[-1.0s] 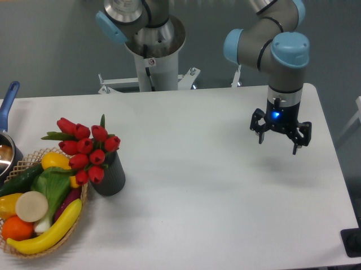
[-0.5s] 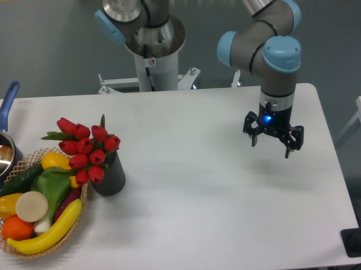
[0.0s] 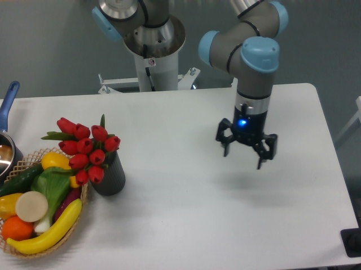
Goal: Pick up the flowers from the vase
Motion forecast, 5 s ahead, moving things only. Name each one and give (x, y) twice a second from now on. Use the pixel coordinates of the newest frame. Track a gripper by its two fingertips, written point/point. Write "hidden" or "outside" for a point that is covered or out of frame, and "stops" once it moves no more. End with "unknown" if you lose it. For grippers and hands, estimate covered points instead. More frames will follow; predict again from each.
red tulip bouquet: (89, 150) (89, 150) (89, 150) (88, 150) (86, 150) (83, 149) (80, 148) (77, 138) (88, 115) (129, 98) (207, 122)
gripper: (260, 166)/(229, 155) (200, 173)/(173, 156) (147, 167)/(123, 143) (118, 158)/(98, 132) (106, 161)/(87, 134) (101, 163)/(86, 141) (92, 152)/(92, 152) (84, 143)/(84, 143) (86, 123)/(86, 123) (125, 100)/(125, 100) (211, 133)/(211, 133)

